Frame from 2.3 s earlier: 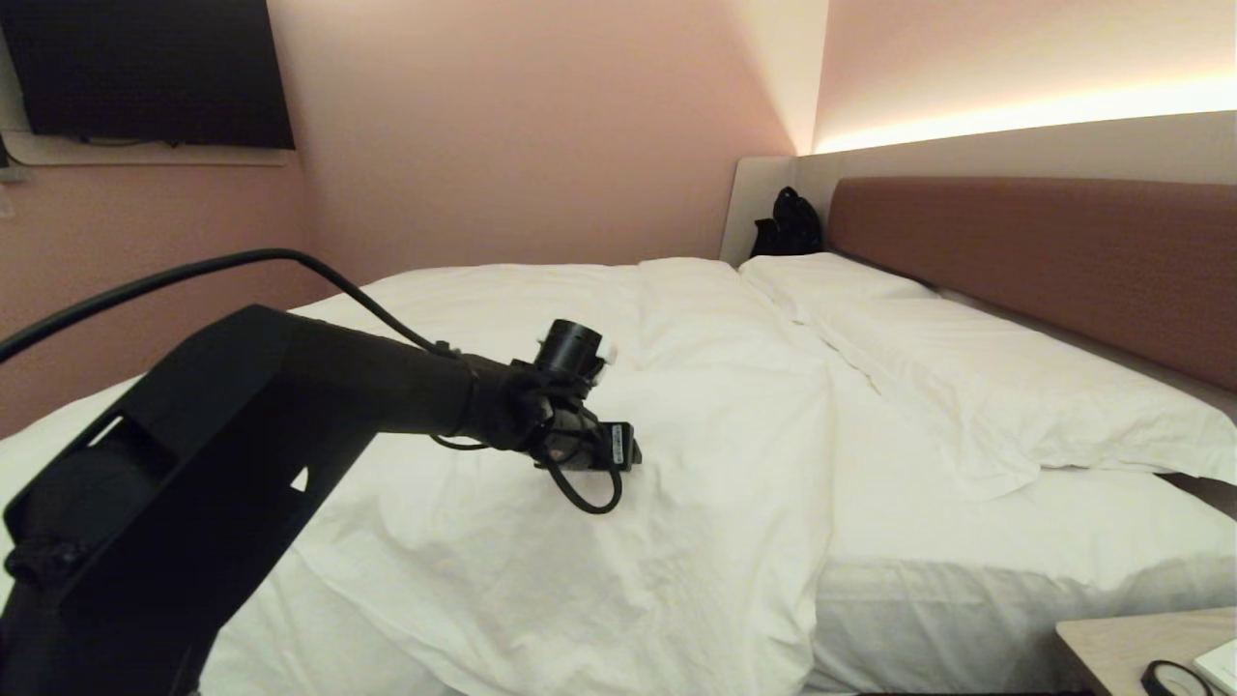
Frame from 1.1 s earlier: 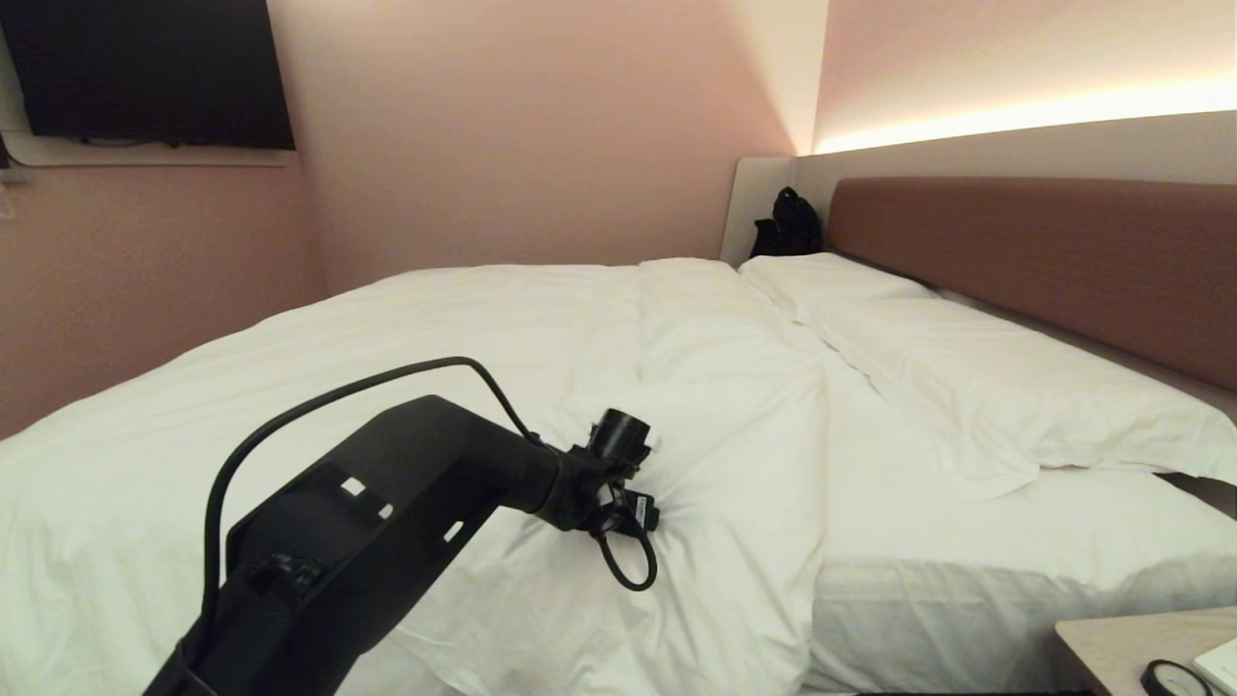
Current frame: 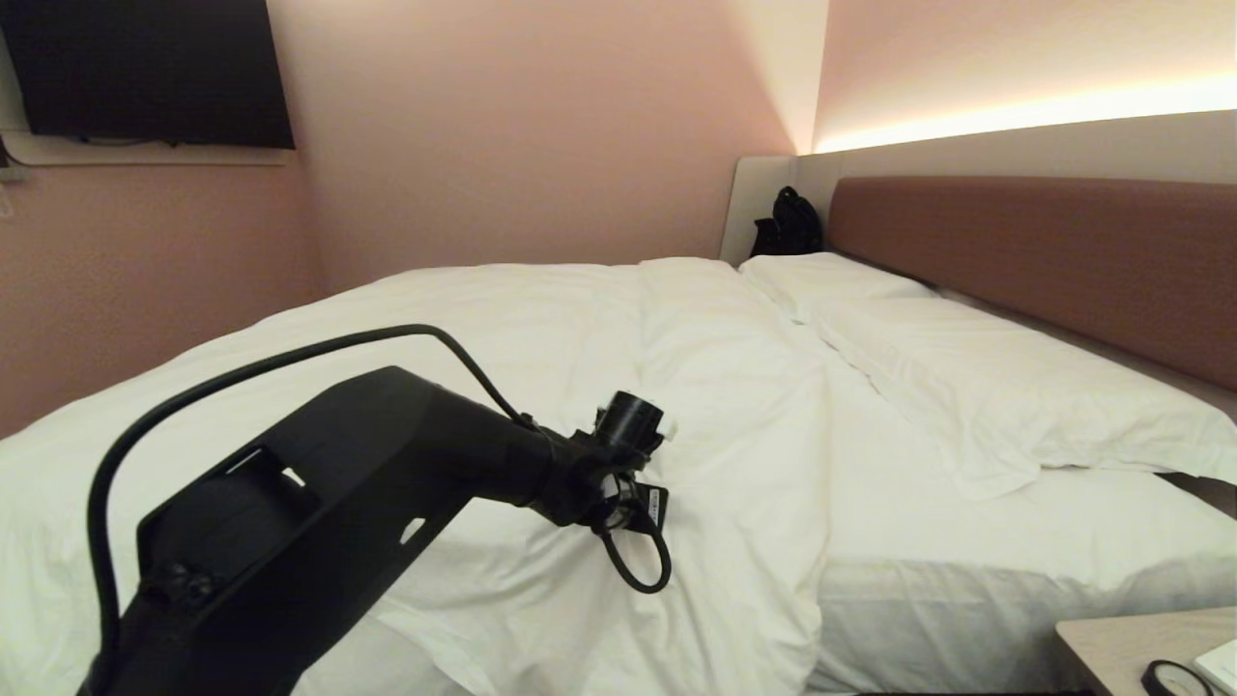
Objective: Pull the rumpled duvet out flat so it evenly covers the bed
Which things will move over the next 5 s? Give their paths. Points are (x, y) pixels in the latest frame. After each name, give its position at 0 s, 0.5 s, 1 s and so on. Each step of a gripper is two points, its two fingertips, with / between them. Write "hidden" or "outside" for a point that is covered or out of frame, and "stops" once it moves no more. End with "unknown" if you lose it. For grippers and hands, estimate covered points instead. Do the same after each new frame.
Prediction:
white duvet: (452, 495) (460, 497) (467, 497) (473, 498) stops
robot's left gripper: (629, 500)/(632, 500) (738, 522)/(742, 523) (771, 543)/(776, 544) (769, 556)/(786, 561) (741, 548)/(829, 575) (568, 400)/(694, 406) (99, 328)/(271, 309) outside outside outside outside

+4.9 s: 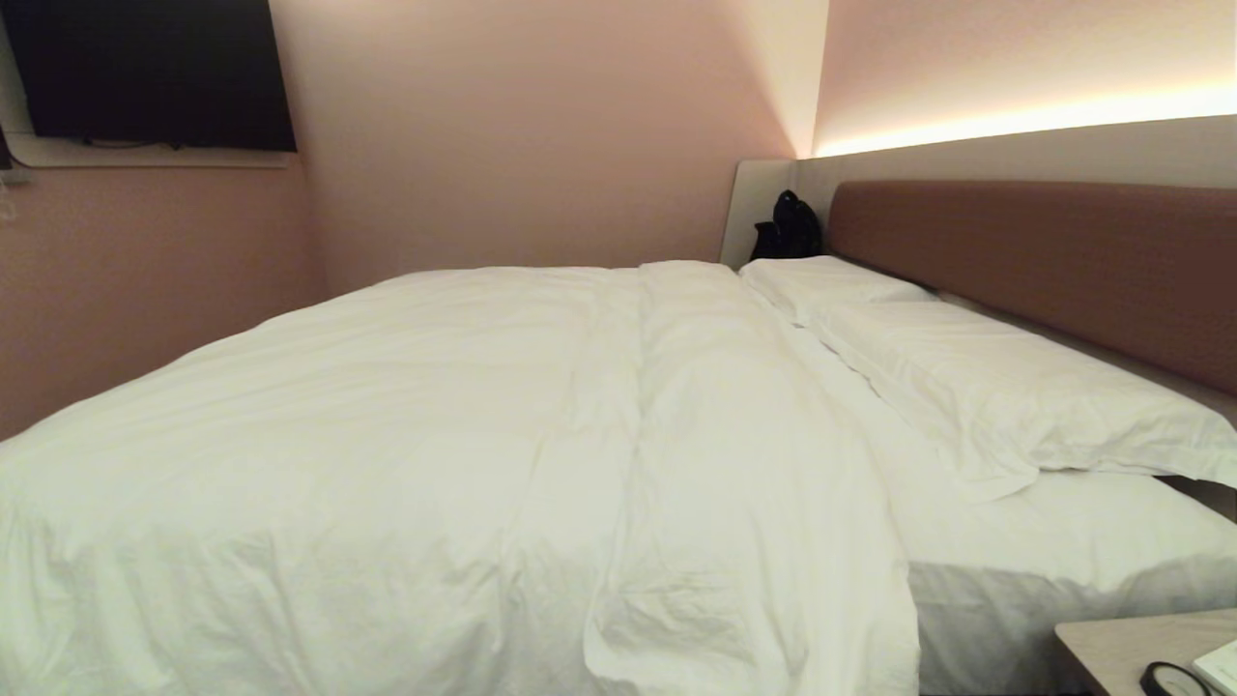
robot's right gripper: outside outside outside outside (1012, 482)/(1012, 482) (889, 470)/(923, 470) (866, 516)/(921, 508) (847, 548)/(907, 535) (833, 567)/(887, 553) (862, 556)/(866, 555) (913, 544)/(914, 543)

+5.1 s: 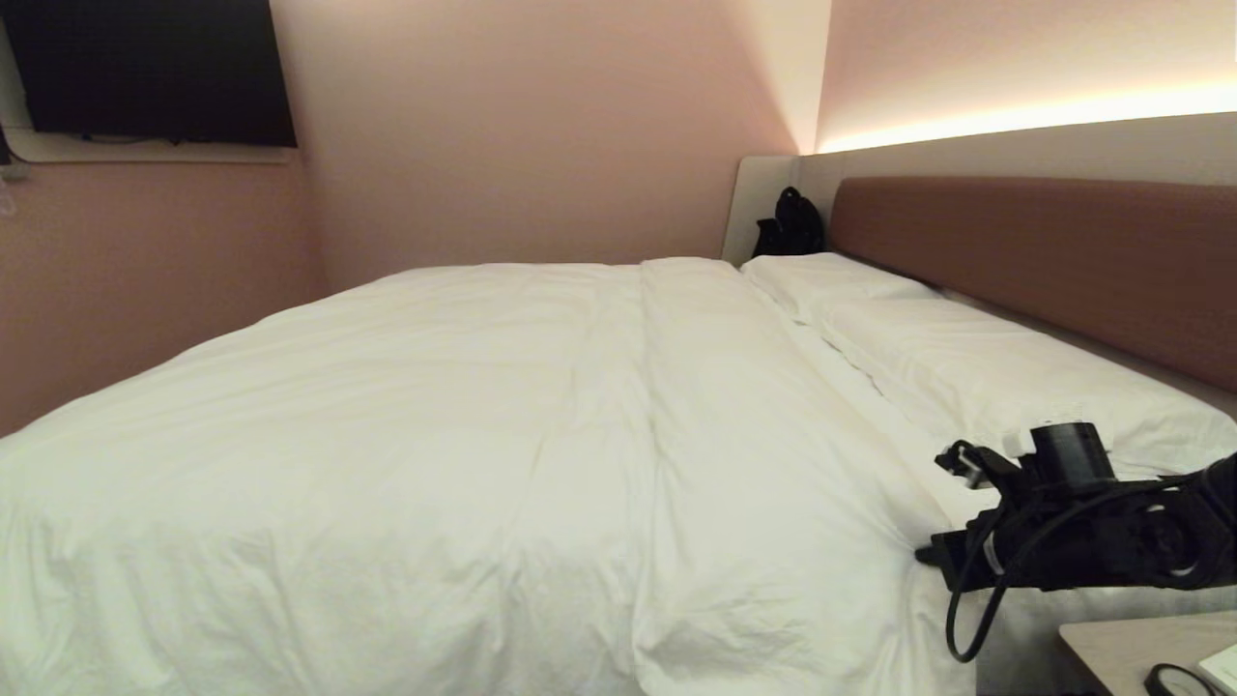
robot's right gripper: (924, 544)/(925, 544) (993, 540)/(994, 540) (1003, 559)/(1003, 559) (968, 576)/(1013, 569) (983, 513)/(1055, 499) (1225, 389)/(1226, 388) outside outside outside outside outside

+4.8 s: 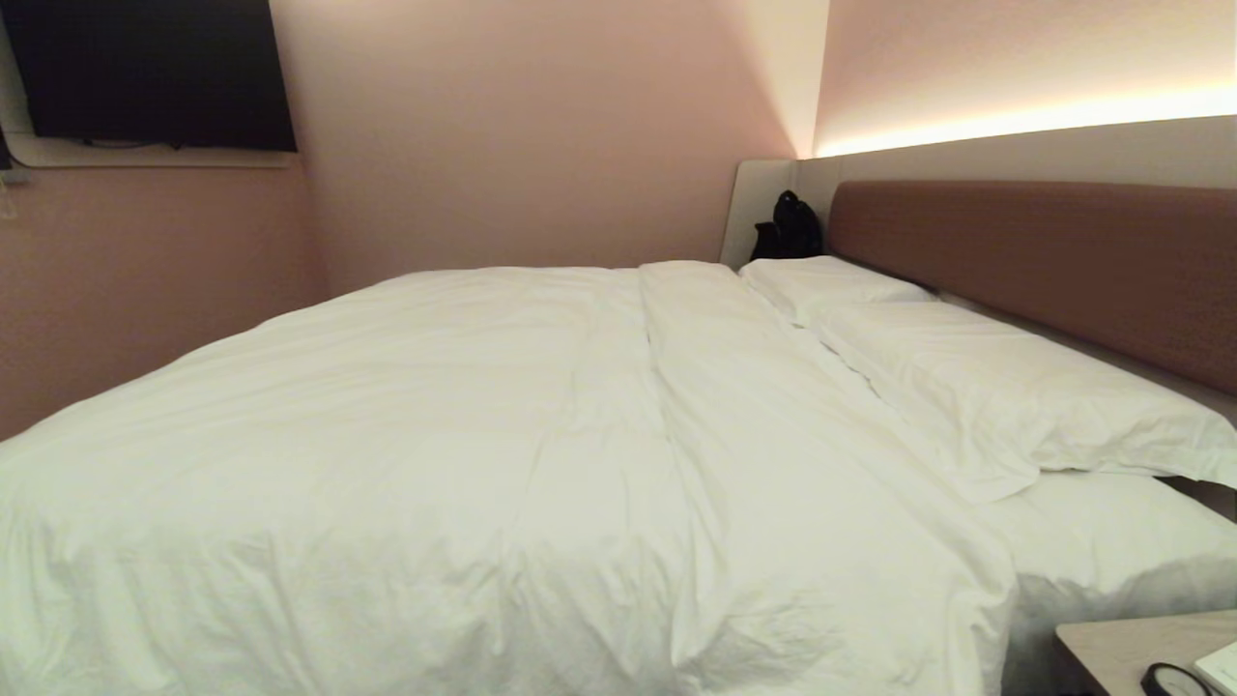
white duvet: (518, 501) (518, 501) (518, 501) (518, 501) (532, 502) (563, 503) (601, 505) (645, 505) (686, 503) (721, 499) (754, 497)

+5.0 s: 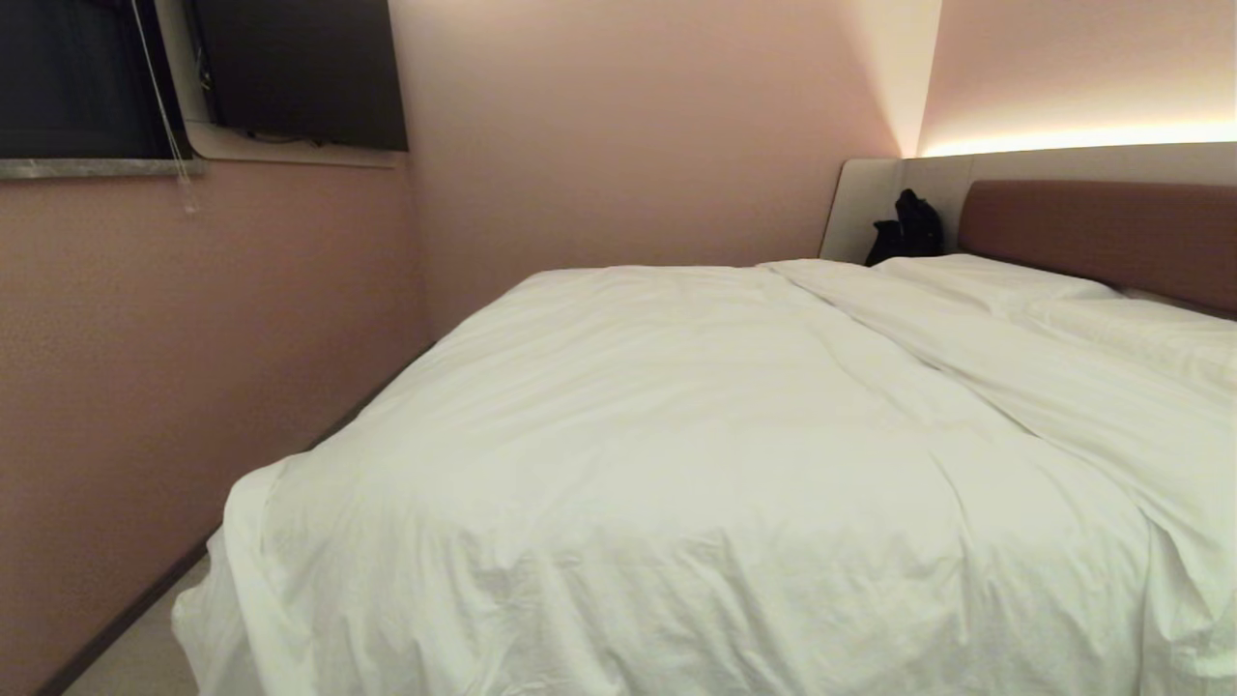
white duvet: (754, 497) (785, 496) (817, 494) (848, 492) (876, 490) (901, 488) (919, 487) stops

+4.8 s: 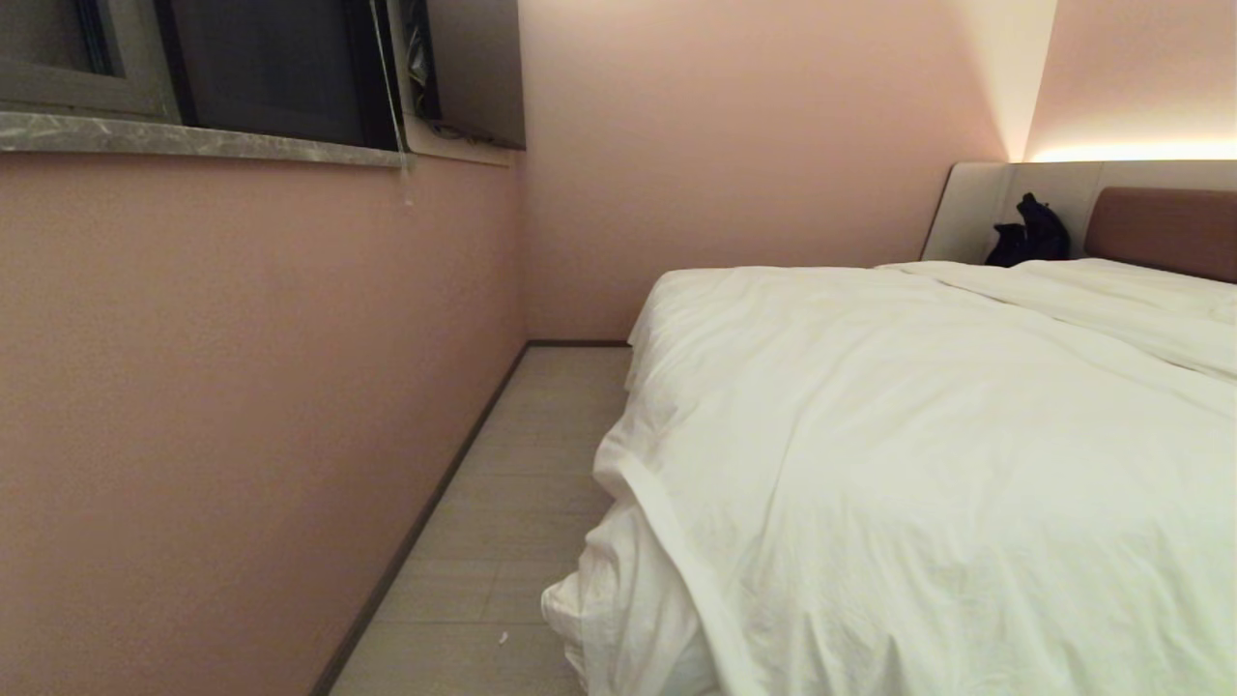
robot's right gripper: outside (1010, 465)/(1011, 465) (766, 459)/(766, 459) (703, 513)/(706, 511) (665, 541)/(704, 507) (646, 554)/(698, 509) (649, 560)/(703, 511) (668, 554)/(697, 526) (686, 546)/(686, 545) (672, 556)/(672, 555) (616, 565)/(616, 565)

